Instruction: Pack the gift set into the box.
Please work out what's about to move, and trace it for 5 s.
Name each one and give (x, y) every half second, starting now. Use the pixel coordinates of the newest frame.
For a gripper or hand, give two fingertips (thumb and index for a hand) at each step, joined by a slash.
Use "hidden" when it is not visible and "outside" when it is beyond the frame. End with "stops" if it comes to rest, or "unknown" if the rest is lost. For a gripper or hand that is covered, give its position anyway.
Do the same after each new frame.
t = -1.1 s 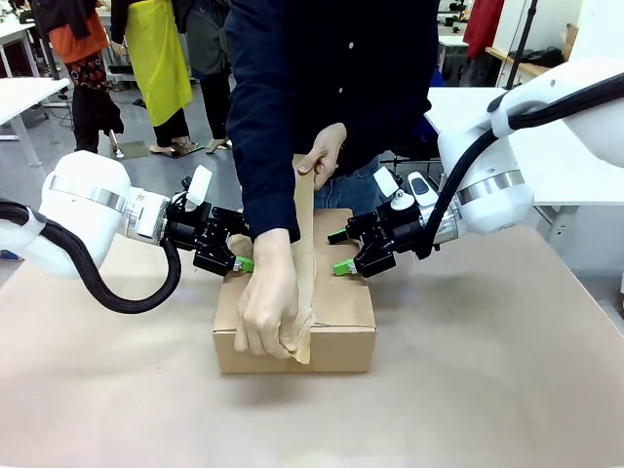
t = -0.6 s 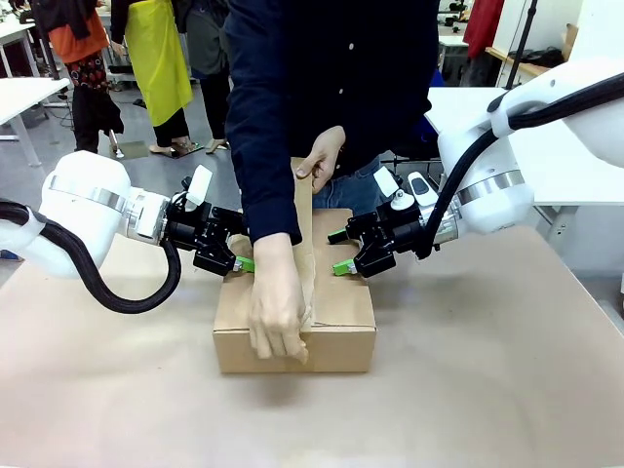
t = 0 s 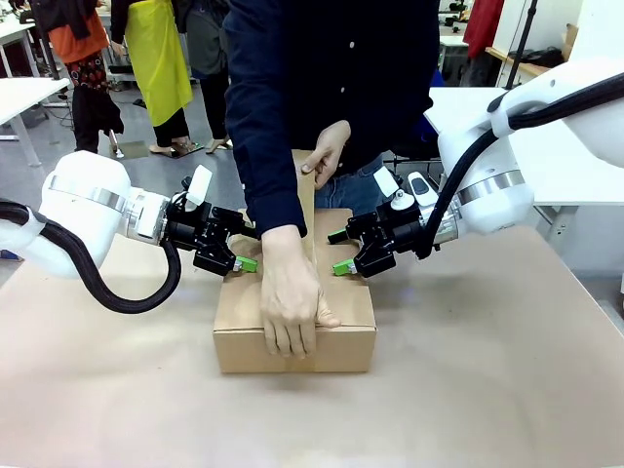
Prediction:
brown packing tape strip: (300, 260) (297, 262) (298, 262) (297, 264) (297, 265) (297, 271) (296, 275) stops
hand on the left: (339, 323)/(310, 353) (340, 312)/(310, 354) (340, 307)/(311, 353) (337, 281)/(311, 330) (334, 242)/(311, 292) (330, 222)/(309, 269) (327, 207)/(310, 248) (326, 199)/(316, 231) (325, 192)/(321, 214) (296, 201)/(295, 212) outside
hand on the right: (303, 170)/(311, 178) (296, 185)/(303, 191) (300, 189)/(307, 193) (300, 192)/(307, 197) (302, 192)/(307, 199) (307, 198)/(311, 207) (315, 202)/(320, 213) (330, 204)/(338, 214) (344, 205)/(356, 216) (365, 214)/(374, 222) (369, 220)/(380, 230)
robot's left gripper: (257, 269)/(263, 236) (257, 269)/(263, 236) (257, 269)/(263, 236) (257, 269)/(263, 236) (257, 269)/(263, 236) (257, 270)/(263, 237) (257, 270)/(263, 237) (257, 269)/(263, 237) (257, 269)/(263, 237) (248, 265)/(257, 236) (98, 207)/(127, 199)
robot's right gripper: (330, 242)/(335, 269) (330, 242)/(335, 269) (330, 242)/(335, 269) (330, 242)/(335, 269) (330, 243)/(335, 269) (330, 243)/(335, 270) (330, 244)/(335, 270) (331, 243)/(335, 269) (330, 243)/(335, 269) (335, 234)/(339, 258) (467, 197)/(472, 195)

